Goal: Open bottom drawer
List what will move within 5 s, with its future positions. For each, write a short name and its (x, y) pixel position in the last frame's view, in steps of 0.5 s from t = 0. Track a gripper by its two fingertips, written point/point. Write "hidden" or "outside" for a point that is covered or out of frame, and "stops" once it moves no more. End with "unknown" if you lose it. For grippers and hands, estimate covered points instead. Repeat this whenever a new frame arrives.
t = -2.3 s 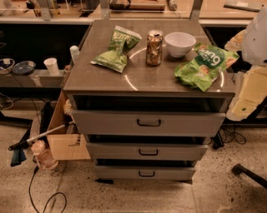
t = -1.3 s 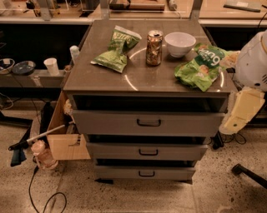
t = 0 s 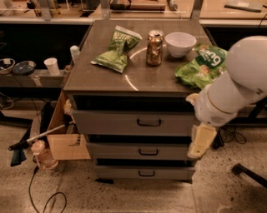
robot gripper with yellow fingers: (186, 99)/(191, 156) (180, 104)/(184, 157) (180, 109)/(184, 162) (179, 121)/(181, 174) (178, 133)/(178, 188) (176, 149)/(177, 207) (172, 157)/(175, 211) (169, 160)/(174, 211) (168, 160)/(172, 211) (166, 160)/(168, 211) (165, 160)/(166, 209)

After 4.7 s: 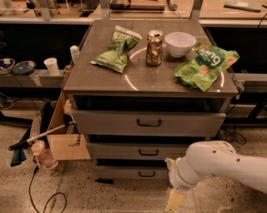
robot gripper with yellow fingers: (165, 159)/(167, 211) (165, 160)/(166, 210) (166, 161)/(166, 211) (168, 168)/(165, 211) (168, 173)/(165, 211) (168, 175)/(164, 211) (169, 175)/(164, 211) (169, 172)/(164, 211) (169, 169)/(164, 207) (165, 163)/(162, 197) (163, 161)/(160, 193)

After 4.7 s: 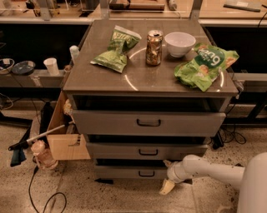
gray drawer with black handle: (145, 170) (145, 170) (145, 170) (145, 170) (145, 170) (145, 170) (145, 170) (145, 170) (145, 171) (145, 175) (145, 178)
robot gripper with yellow fingers: (164, 161)/(161, 193) (163, 161)/(160, 193) (163, 160)/(158, 193) (162, 166)/(157, 199) (160, 169)/(157, 203) (159, 162)/(155, 194) (158, 160)/(154, 191) (159, 161)/(155, 193) (161, 164)/(157, 197) (163, 175)/(161, 206) (166, 185)/(166, 211)

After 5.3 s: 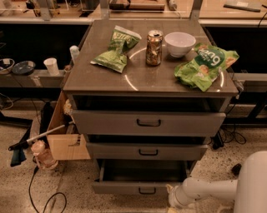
robot gripper with yellow fingers: (167, 185)/(166, 211) (165, 179)/(163, 211) (164, 177)/(161, 211) (164, 178)/(161, 210) (164, 177)/(161, 209) (165, 179)/(162, 211) (165, 180)/(162, 211) (164, 177)/(161, 209) (166, 181)/(165, 211) (178, 187)/(177, 211) (180, 198)/(179, 211)

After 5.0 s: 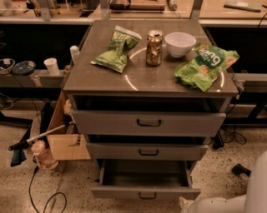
robot gripper with yellow fingers: (180, 198)/(179, 211) (180, 199)/(178, 211) (176, 196)/(175, 211) (171, 193)/(170, 211) (161, 182)/(162, 211) (158, 176)/(156, 211) (157, 174)/(154, 211) (157, 176)/(155, 211) (158, 181)/(156, 211) (162, 188)/(162, 211) (168, 197)/(167, 211)

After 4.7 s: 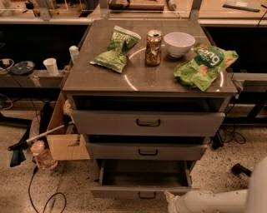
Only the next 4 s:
gray drawer with black handle: (145, 180) (145, 180) (145, 180) (145, 180) (145, 180) (145, 180) (145, 182) (146, 185) (146, 187)
robot gripper with yellow fingers: (165, 192)/(165, 211) (169, 199)/(169, 211) (168, 194)/(167, 211) (164, 185)/(162, 211) (159, 177)/(158, 211) (157, 181)/(156, 211) (162, 188)/(162, 211) (167, 195)/(169, 211) (173, 200)/(175, 211)

